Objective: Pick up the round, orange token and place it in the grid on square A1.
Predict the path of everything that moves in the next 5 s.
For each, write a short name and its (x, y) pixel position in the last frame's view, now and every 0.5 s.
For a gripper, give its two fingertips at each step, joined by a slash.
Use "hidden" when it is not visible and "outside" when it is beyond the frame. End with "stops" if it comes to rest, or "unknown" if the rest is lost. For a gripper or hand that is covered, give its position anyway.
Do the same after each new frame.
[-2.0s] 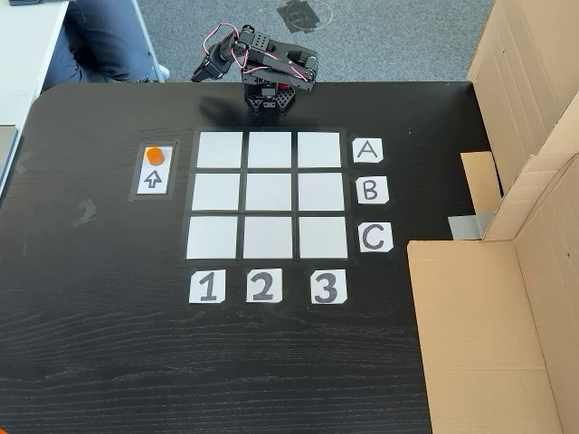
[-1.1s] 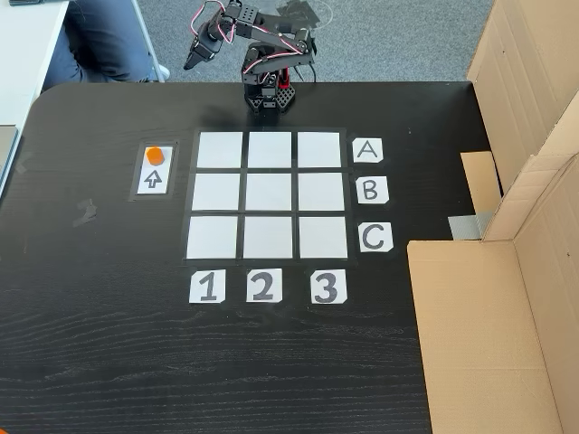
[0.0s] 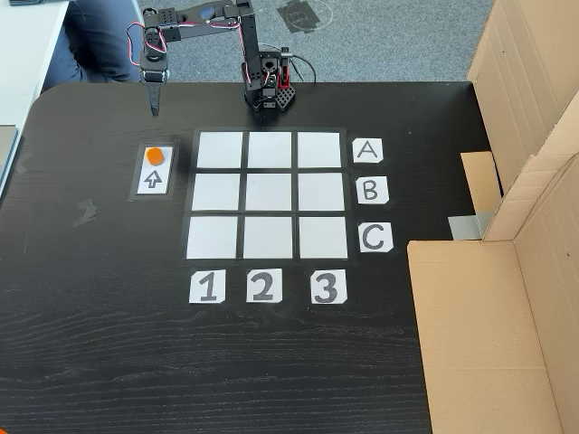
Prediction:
round orange token: (155, 156) (155, 156) (155, 156) (155, 156) (155, 156) (155, 156) (155, 156) (152, 132) (149, 107) (179, 106) (209, 121)
gripper: (157, 94)/(156, 116) (151, 114)/(151, 138) (146, 134)/(149, 158) (154, 144)/(159, 168) (156, 149)/(161, 173) (155, 152)/(159, 170) (156, 154)/(158, 164) (150, 150)/(152, 159) (135, 106)/(136, 114) (181, 105)/(185, 113) (212, 121)/(216, 128)

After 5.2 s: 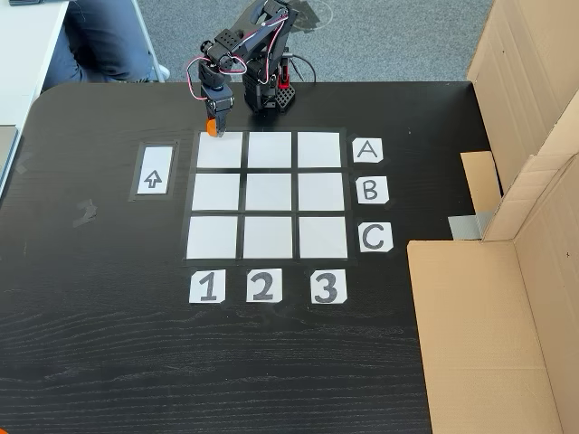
round orange token: (214, 128) (217, 138) (219, 142) (221, 143) (219, 143) stops
gripper: (213, 126)/(218, 134) (215, 138)/(220, 145) (218, 141)/(223, 149) (218, 142)/(224, 149) (213, 143)/(219, 151) (212, 142)/(221, 155) (190, 141)/(199, 153) (153, 94)/(158, 105) (157, 59)/(153, 69) (179, 75)/(176, 83) (191, 83)/(191, 83)

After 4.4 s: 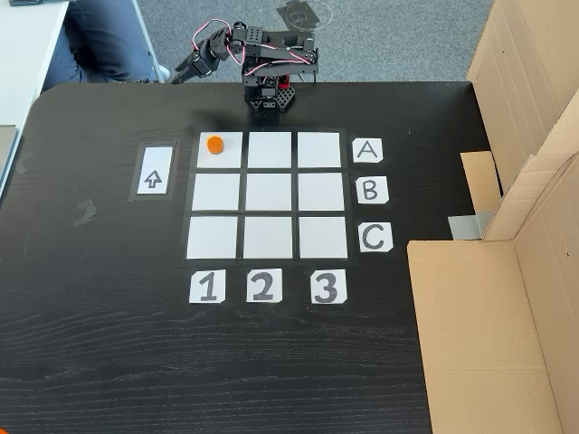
gripper: (176, 72)/(172, 82) (188, 81)/(188, 81) (195, 85)/(195, 85) stops

